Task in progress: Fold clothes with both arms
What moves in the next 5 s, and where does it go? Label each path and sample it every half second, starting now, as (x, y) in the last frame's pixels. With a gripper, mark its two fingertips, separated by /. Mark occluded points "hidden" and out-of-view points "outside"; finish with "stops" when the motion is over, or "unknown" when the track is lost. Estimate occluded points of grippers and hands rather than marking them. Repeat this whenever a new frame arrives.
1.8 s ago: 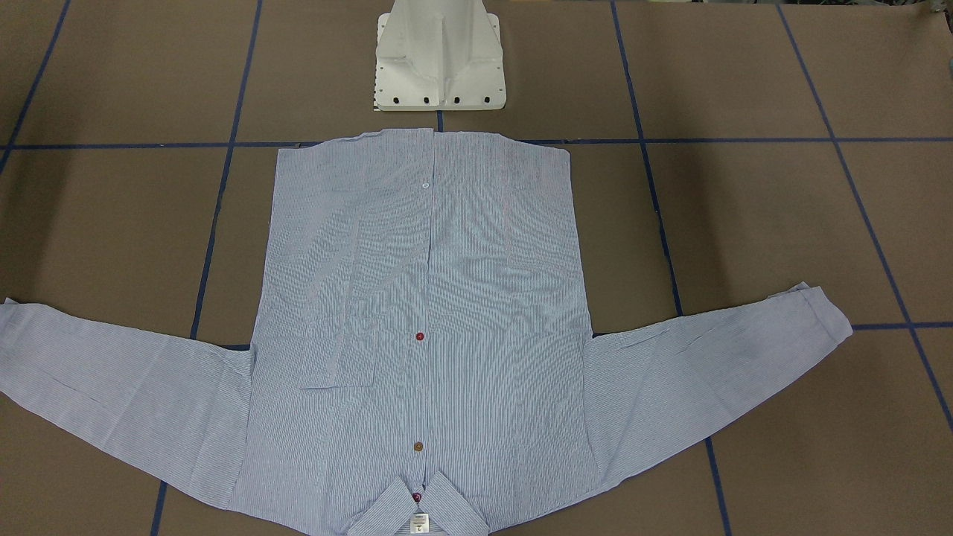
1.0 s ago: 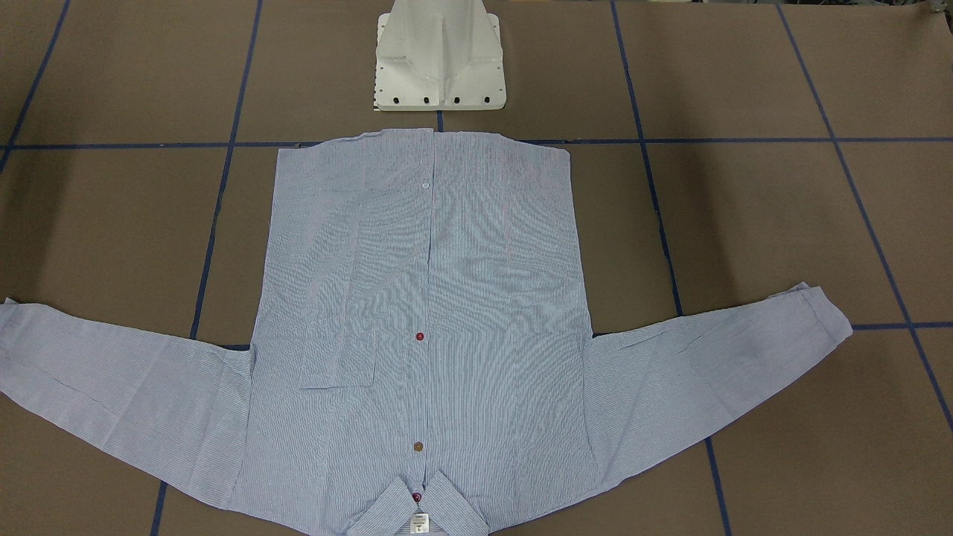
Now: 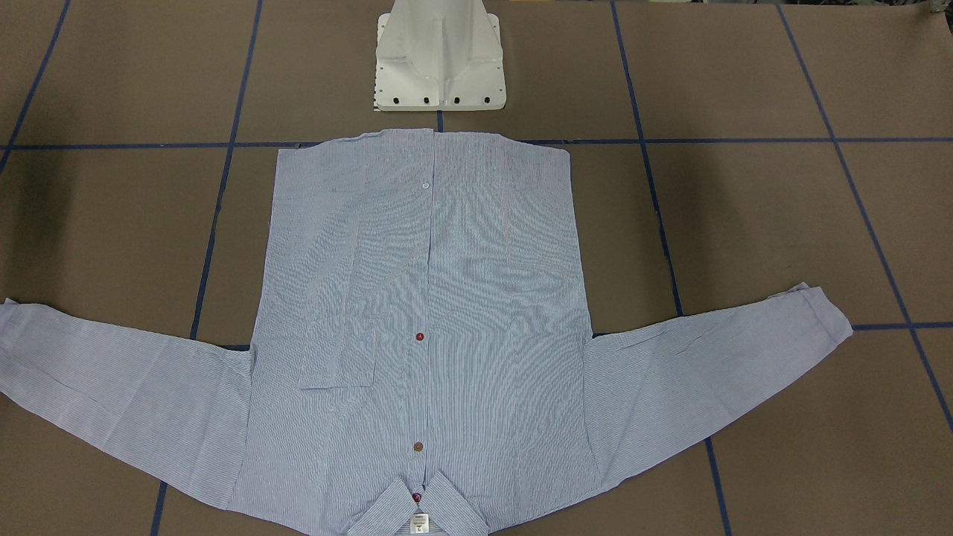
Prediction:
robot's right gripper: outside outside (10, 325)/outside (19, 314)/outside (17, 311)/outside (14, 315)/outside (13, 317)/outside (6, 319)/(5, 319) (17, 319)/(15, 319) (23, 313)/(21, 314) (112, 338)/(110, 339)

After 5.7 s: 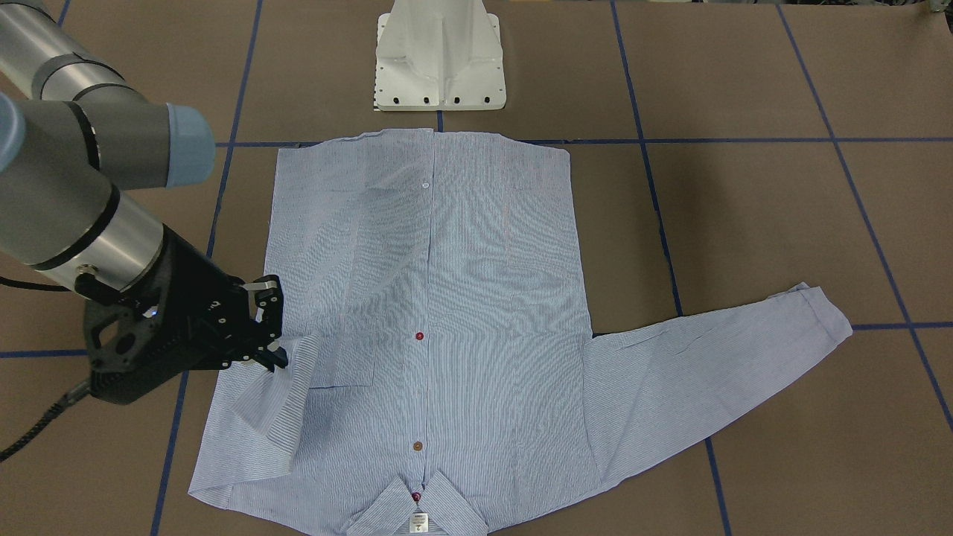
robot's right gripper: (281, 361)/(279, 362) (352, 384)/(350, 386) (392, 380)/(390, 381) (446, 383)/(444, 384) (473, 383)/(472, 384) (506, 369)/(489, 379) (532, 354)/(486, 378) (513, 373)/(457, 386) (489, 392)/(433, 395) stops

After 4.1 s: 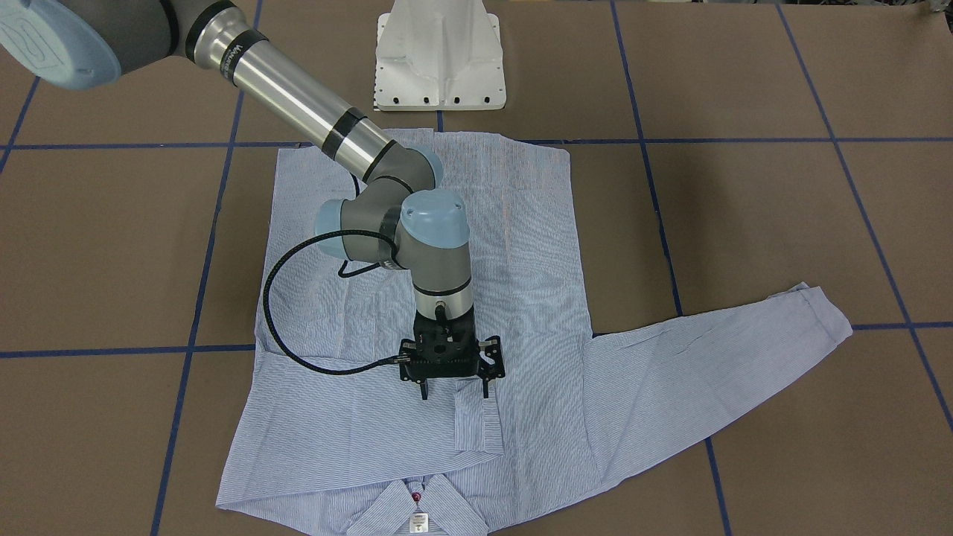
robot's left gripper: outside outside outside outside outside outside outside outside outside outside outside/(944, 279)
robot's right gripper: (484, 395)/(429, 397) (492, 396)/(437, 397) (496, 397)/(441, 398) (509, 393)/(454, 395) (509, 392)/(455, 394) (505, 393)/(451, 395) (522, 394)/(468, 398) (556, 384)/(500, 393) (597, 360)/(541, 373) (623, 333)/(564, 345) (602, 293)/(536, 298)

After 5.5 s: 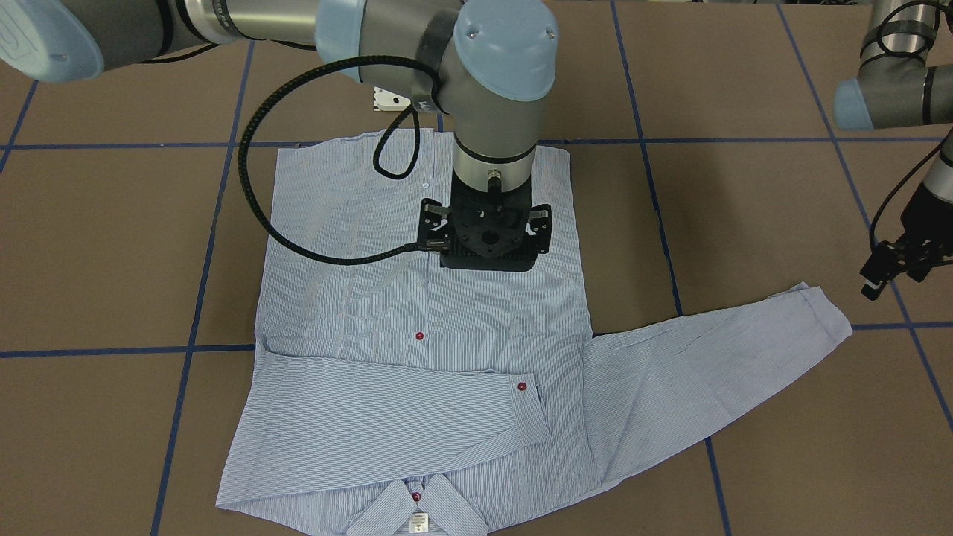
robot's left gripper: (914, 280)/(870, 296) (869, 292)/(830, 308) (850, 293)/(814, 306) (843, 292)/(809, 304) (839, 294)/(810, 305) (835, 296)/(810, 305) (831, 297)/(809, 305) (826, 298)/(806, 305) (815, 303)/(813, 303) (803, 296)/(802, 296) (814, 282)/(813, 283)
robot's right gripper: (517, 266)/(449, 263) (415, 256)/(341, 256) (376, 248)/(302, 251) (371, 251)/(298, 253) (371, 251)/(298, 253) (369, 252)/(296, 254) (367, 254)/(294, 256) (366, 255)/(293, 257) (364, 257)/(291, 259) (357, 259)/(284, 261) (311, 256)/(239, 255)

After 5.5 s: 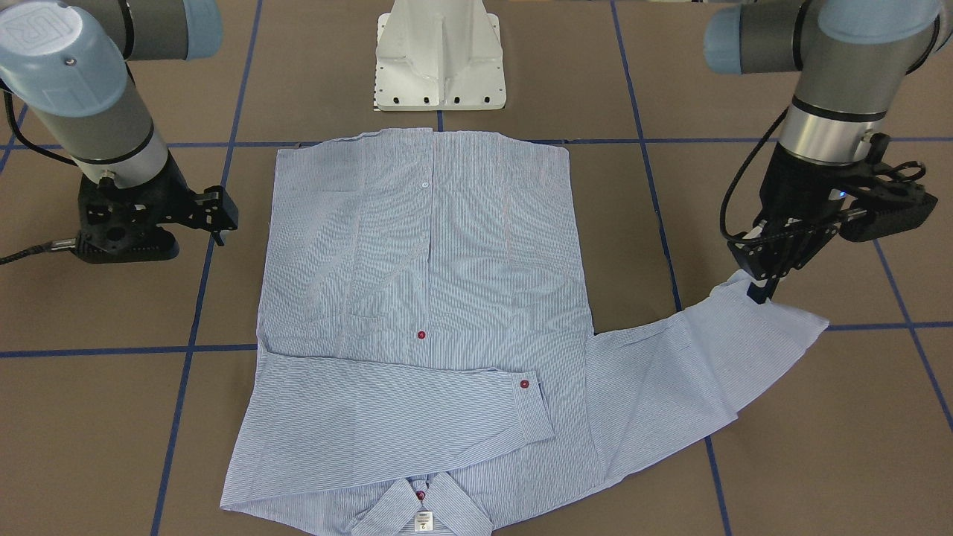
blue striped shirt: (459, 347) (446, 345) (434, 344) (424, 342) stops
robot's left gripper: (761, 299)/(759, 300) (630, 318)/(628, 318) (530, 328)/(529, 328) (492, 314)/(490, 315) (462, 298)/(460, 299) (432, 299)/(430, 299) (401, 314)/(400, 314) (371, 300)/(370, 300) (349, 277)/(340, 276) (356, 256)/(304, 248) (386, 259)/(333, 252)
robot's right gripper: (223, 241)/(151, 244) (186, 216)/(114, 221) (189, 205)/(118, 211) (187, 205)/(116, 210) (187, 206)/(116, 211) (187, 207)/(116, 212) (188, 207)/(117, 211) (189, 207)/(118, 212) (188, 208)/(118, 213) (188, 209)/(117, 213) (202, 201)/(133, 207)

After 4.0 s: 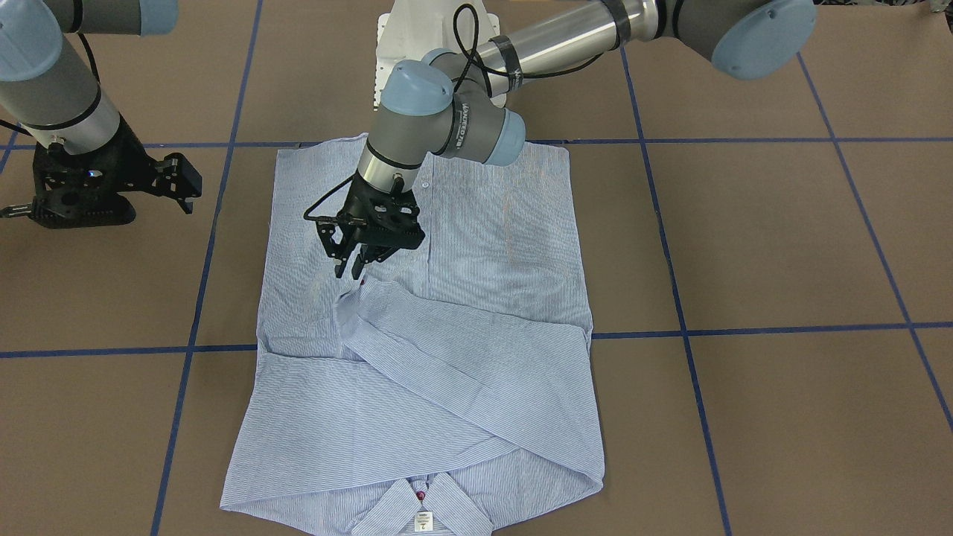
robot's left gripper: (349, 277)/(341, 276) (356, 256)/(304, 248) (386, 259)/(332, 252) (463, 250)/(408, 243) (533, 240)/(477, 232) stops
robot's right gripper: (188, 208)/(118, 213) (188, 209)/(117, 213) (202, 201)/(133, 207) (268, 176)/(211, 185) (319, 156)/(268, 161) (314, 153)/(266, 155) (305, 158)/(260, 160) (301, 158)/(270, 159) (295, 157)/(279, 158) stops

